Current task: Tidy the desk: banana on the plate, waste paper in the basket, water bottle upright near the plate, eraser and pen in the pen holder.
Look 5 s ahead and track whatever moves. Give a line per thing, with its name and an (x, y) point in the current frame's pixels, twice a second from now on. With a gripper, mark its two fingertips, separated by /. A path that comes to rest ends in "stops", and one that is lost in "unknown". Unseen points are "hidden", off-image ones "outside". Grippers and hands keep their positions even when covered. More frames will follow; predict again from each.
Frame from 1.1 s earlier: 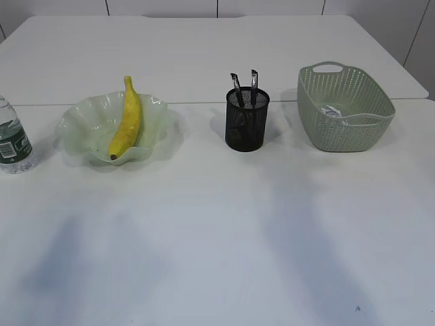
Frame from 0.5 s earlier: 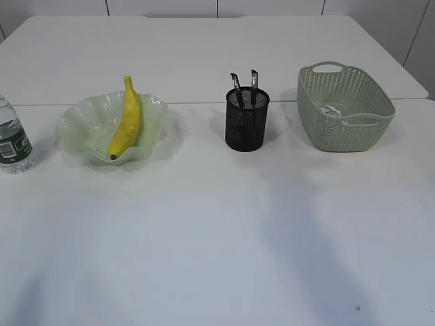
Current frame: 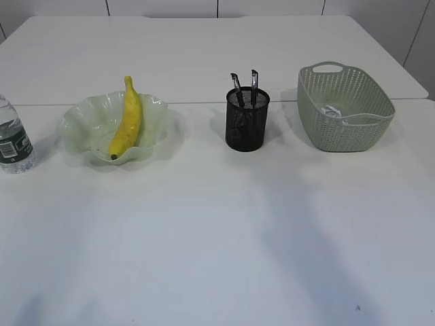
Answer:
robot's right gripper: outside outside outside (373, 31)/(392, 24) (376, 80)/(395, 73) (396, 108)/(415, 101) outside outside outside outside outside

